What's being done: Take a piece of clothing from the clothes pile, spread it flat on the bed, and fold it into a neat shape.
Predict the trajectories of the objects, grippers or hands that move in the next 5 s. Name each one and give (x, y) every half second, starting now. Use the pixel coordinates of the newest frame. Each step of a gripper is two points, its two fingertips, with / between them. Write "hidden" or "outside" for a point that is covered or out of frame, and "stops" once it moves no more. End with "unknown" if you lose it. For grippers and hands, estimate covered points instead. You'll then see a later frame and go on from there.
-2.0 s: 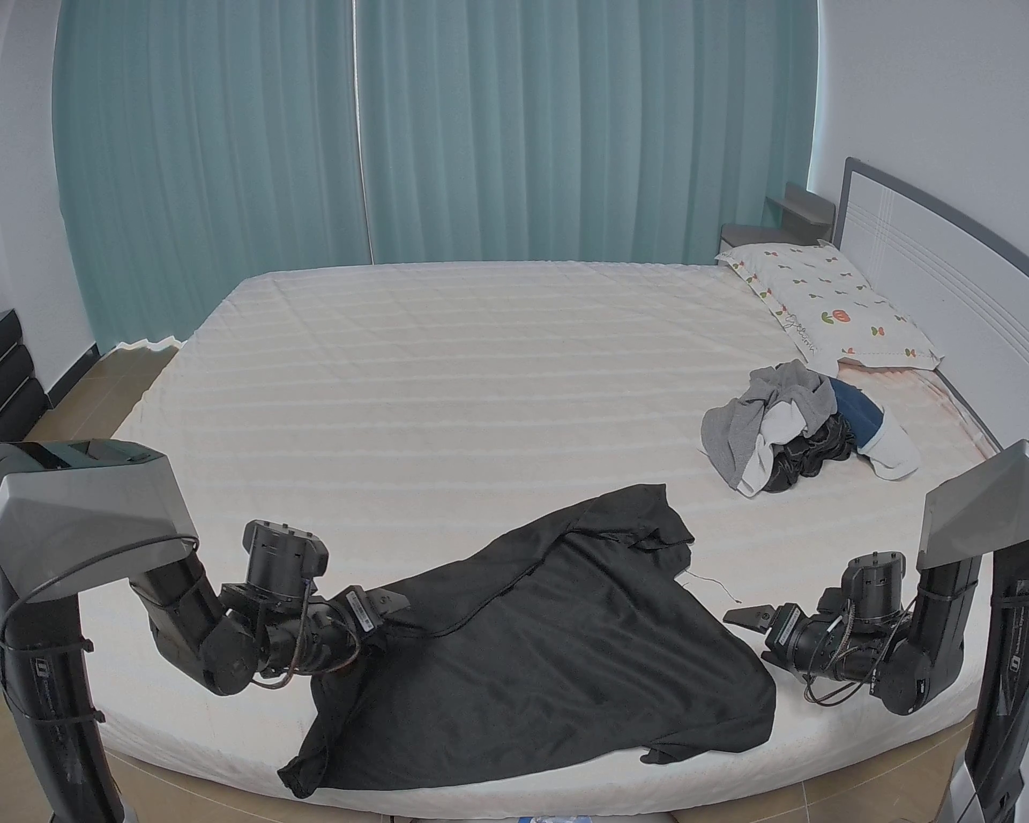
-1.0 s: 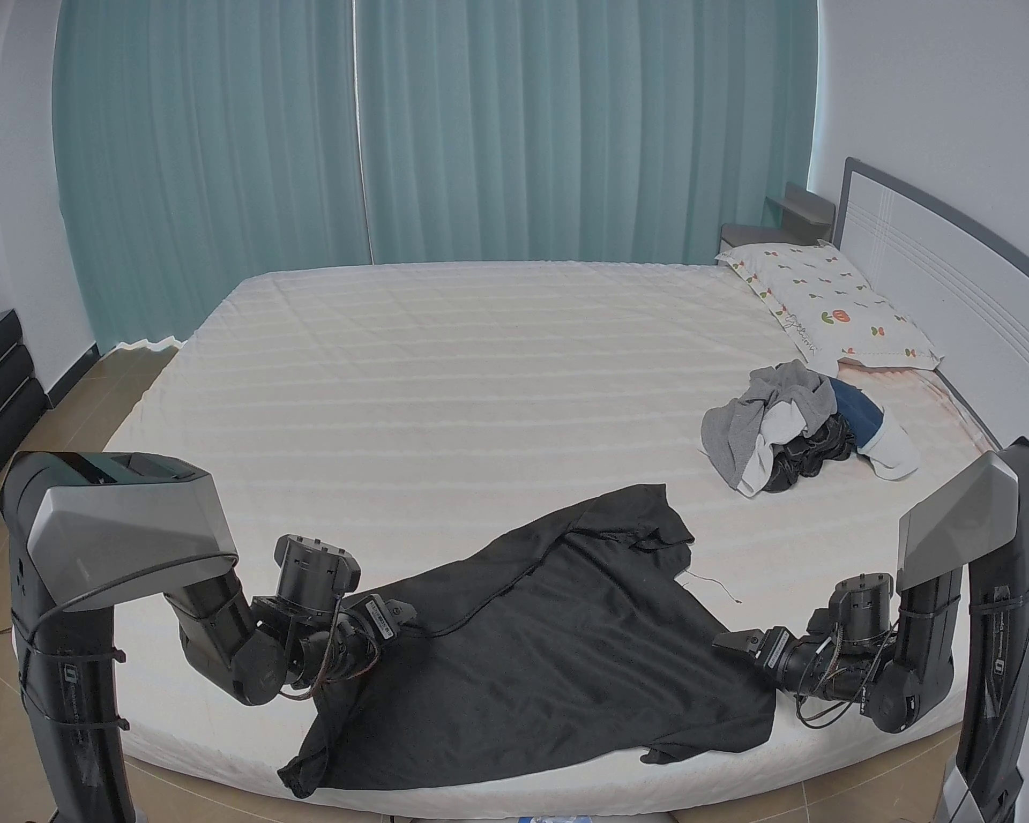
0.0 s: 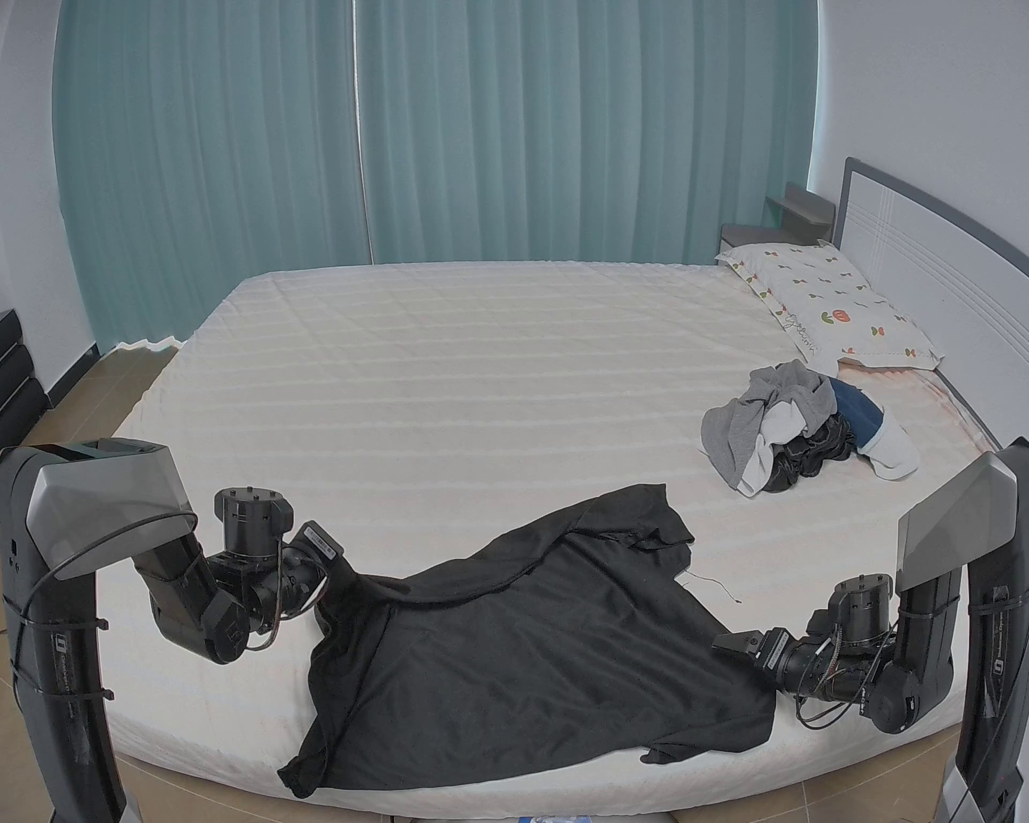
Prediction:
black T-shirt: (540, 656) (520, 646) (501, 636) (499, 634) (499, 635) (500, 637) (500, 629) (502, 595) stops
robot's left gripper: (332, 551)/(334, 548) (288, 502)/(290, 498) (272, 479)/(273, 476) (266, 466)/(268, 463) (259, 506)/(286, 456) (269, 536)/(294, 483) (286, 577)/(314, 517) (276, 652)/(315, 601) (268, 695)/(320, 663) (266, 701)/(326, 686) (271, 711)/(329, 696)

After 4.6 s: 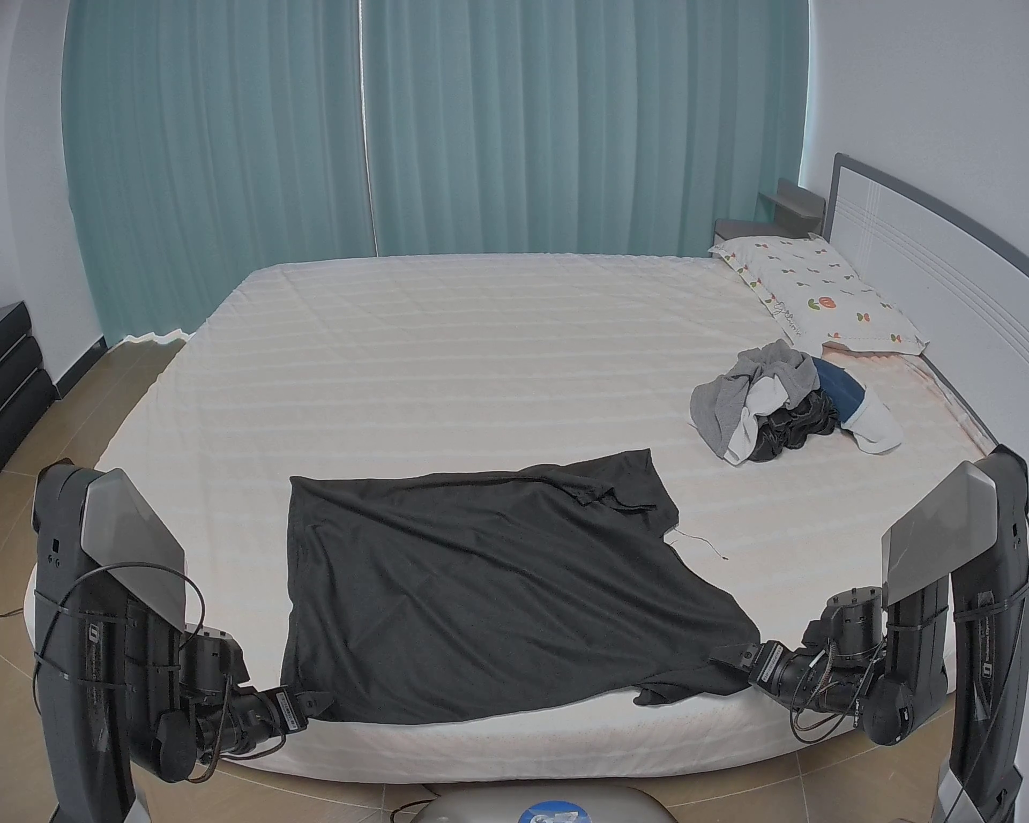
black T-shirt: (500, 592) (499, 590) (498, 589) (496, 588) (494, 587) (495, 587) (497, 582) (495, 575) stops
robot's left gripper: (269, 710)/(329, 696) (271, 708)/(329, 694) (288, 702)/(292, 701) (260, 690)/(264, 689) (261, 663)/(264, 661) (266, 649)/(269, 646) (263, 638)/(265, 634) stops
robot's right gripper: (716, 649)/(757, 678) (715, 649)/(757, 678) (715, 649)/(758, 678) (715, 648)/(757, 677) (711, 627)/(755, 656) (707, 603)/(738, 622) (710, 548)/(713, 550) (701, 509)/(703, 510) (694, 480)/(696, 481) (681, 505)/(697, 513) (679, 539)/(725, 561)

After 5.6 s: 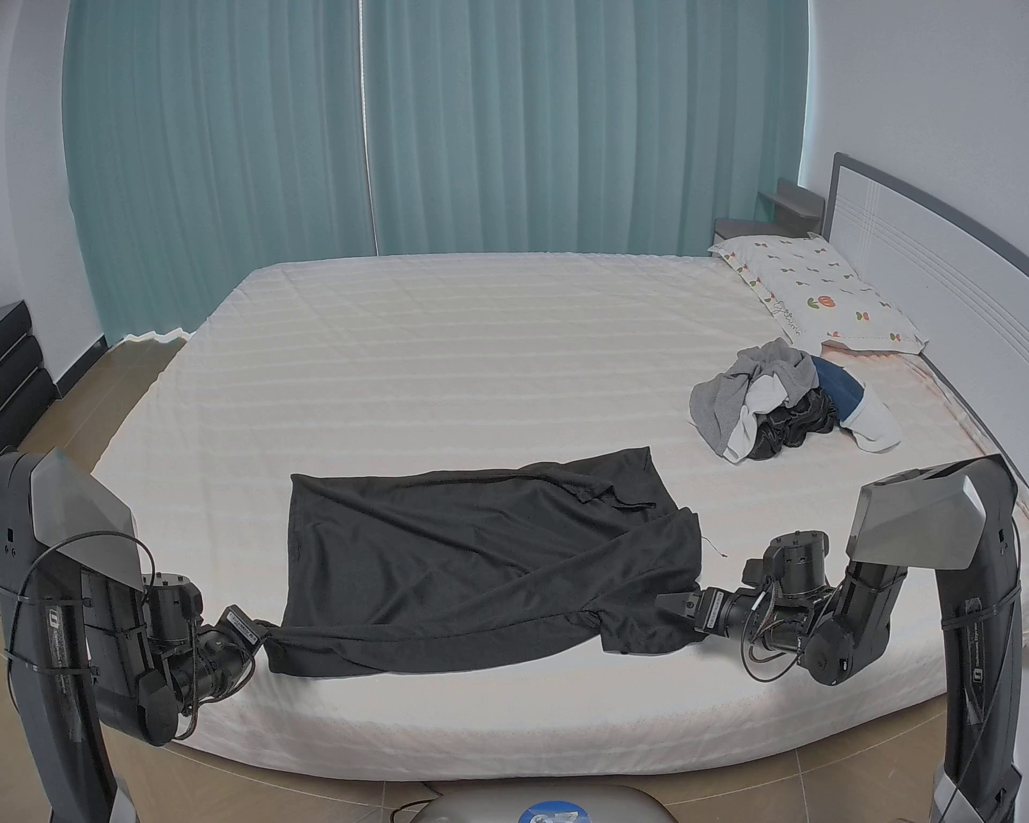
black T-shirt: (492, 569) (495, 571) (501, 578) (501, 592) (499, 600) (497, 603) (497, 603) (507, 606) (519, 622) (519, 642) (519, 645)
robot's left gripper: (262, 632)/(264, 629) (262, 634)/(264, 631) (237, 614)/(239, 611) (224, 655)/(227, 654) (223, 688)/(250, 678) (224, 667)/(267, 632) (222, 644)/(260, 603) (222, 647)/(259, 606) (223, 649)/(259, 608) (229, 652)/(263, 608) (243, 657)/(276, 612)
robot's right gripper: (663, 592)/(711, 608) (705, 623)/(708, 624) (741, 676)/(743, 677) (746, 730)/(749, 729) (714, 742)/(761, 734) (702, 662)/(750, 676) (697, 640)/(739, 668) (705, 624)/(738, 663) (709, 611)/(739, 653) (721, 578)/(748, 624) (694, 537)/(729, 584)

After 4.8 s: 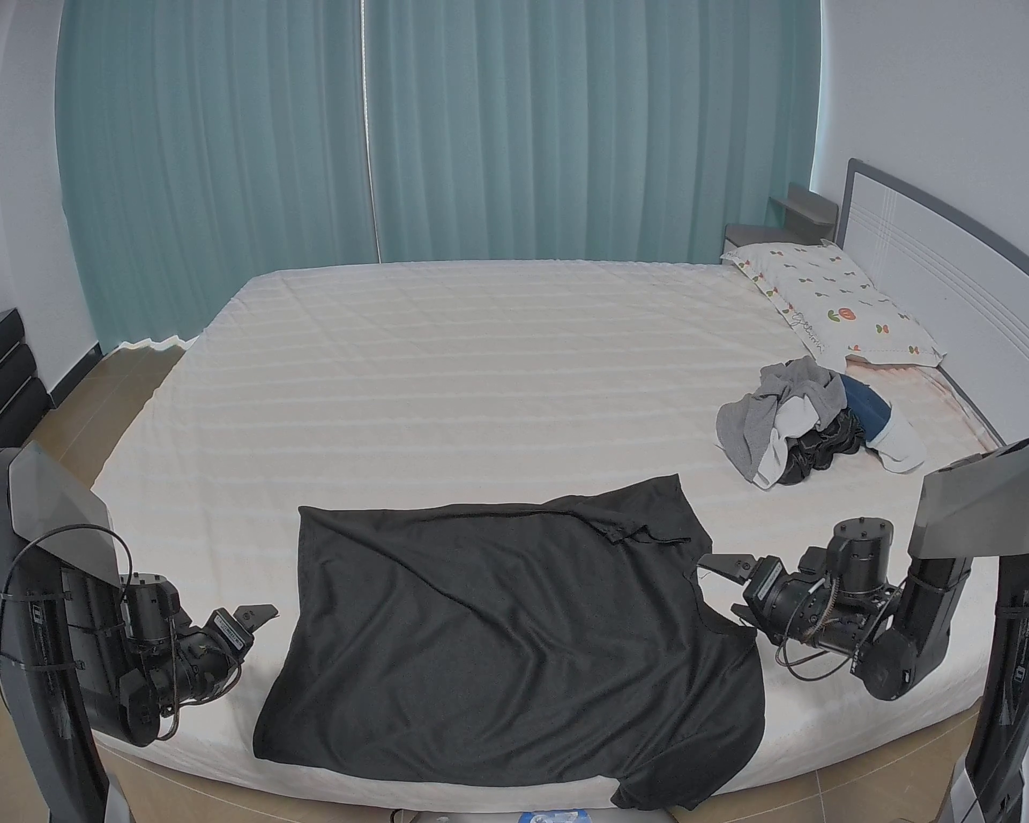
robot's right gripper: (705, 556)/(736, 602) (667, 505)/(712, 546) (637, 508)/(688, 541) (652, 510)/(665, 519) (665, 430)/(668, 432) (660, 424)/(675, 434) (663, 455)/(709, 485) (681, 505)/(728, 532) (693, 517)/(706, 524) (710, 461)/(713, 462) (698, 465)/(730, 487)

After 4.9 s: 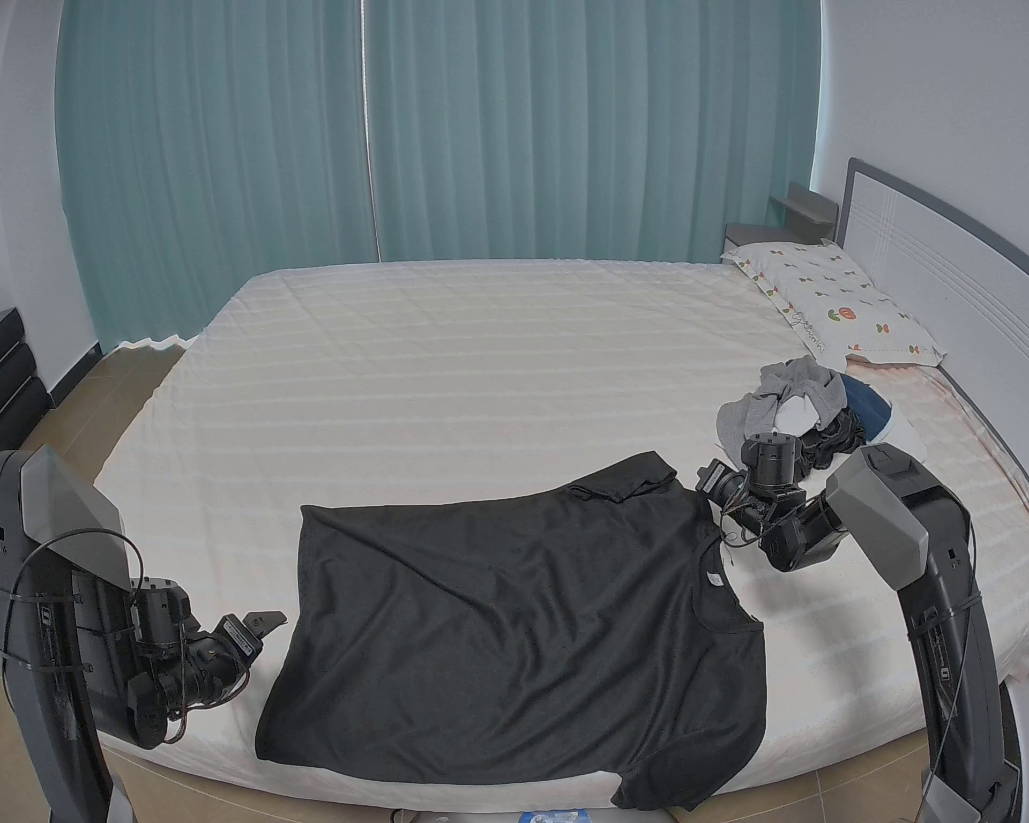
black T-shirt: (524, 637) (524, 637) (536, 639) (548, 642) stops
robot's left gripper: (247, 661)/(282, 616) (247, 660)/(282, 615) (246, 658)/(281, 613) (245, 659)/(280, 614) (249, 652)/(284, 608) (274, 574)/(311, 529) (304, 497)/(341, 452) (321, 520)/(358, 478) (312, 516)/(352, 476) (328, 526)/(366, 495) (334, 496)/(336, 493)
robot's right gripper: (706, 466)/(720, 477) (707, 491)/(751, 521) (743, 567)/(785, 609) (757, 573)/(784, 621) (752, 596)/(778, 643) (749, 610)/(776, 656) stops

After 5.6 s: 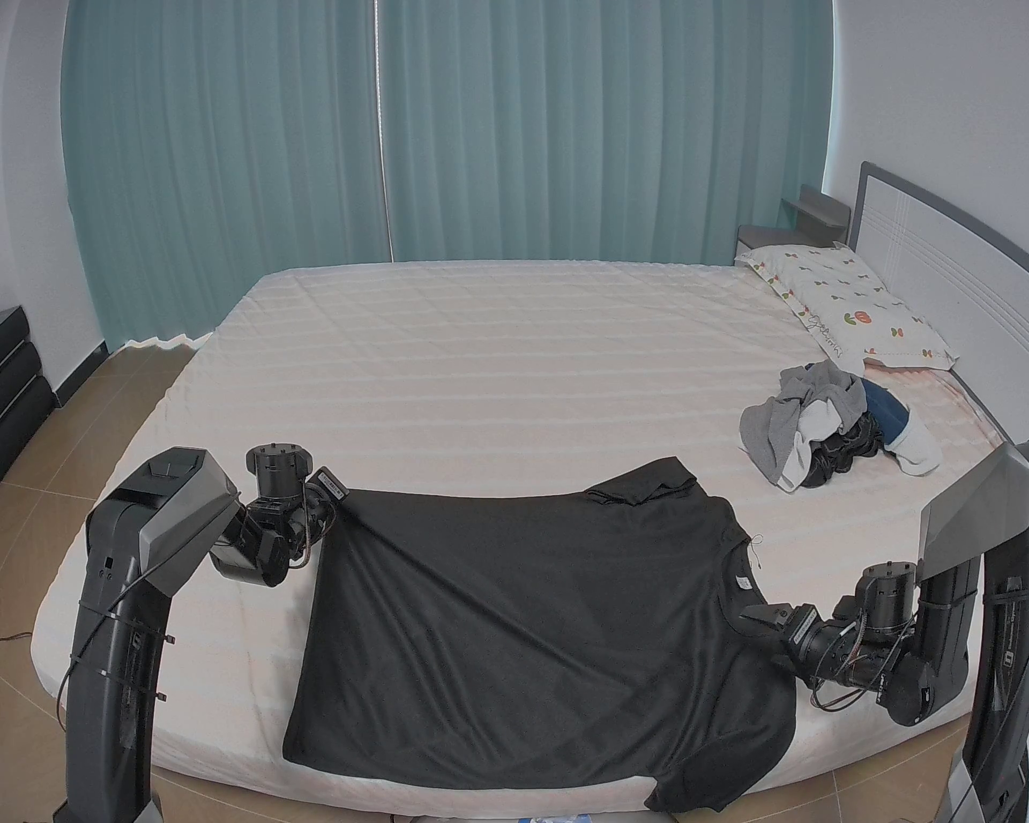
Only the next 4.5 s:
black T-shirt: (548, 638) (548, 638) (548, 638) (552, 630) (555, 622) (556, 620) (556, 622) (556, 624) (556, 625) (555, 603)
robot's left gripper: (326, 488)/(328, 486) (326, 494)/(328, 492) (326, 495)/(328, 493) (326, 497)/(328, 495) (325, 496)/(328, 493) (327, 492)/(329, 489) (314, 511)/(346, 482) (297, 505)/(335, 462) (275, 564)/(314, 515) (296, 641)/(335, 591)
robot's right gripper: (748, 608)/(776, 653) (756, 553)/(791, 589) (733, 510)/(773, 547) (718, 518)/(742, 539) (755, 482)/(758, 484) (761, 467)/(764, 470) (743, 466)/(779, 501) (772, 497)/(808, 535) (787, 569)/(824, 608) (762, 648)/(799, 684)

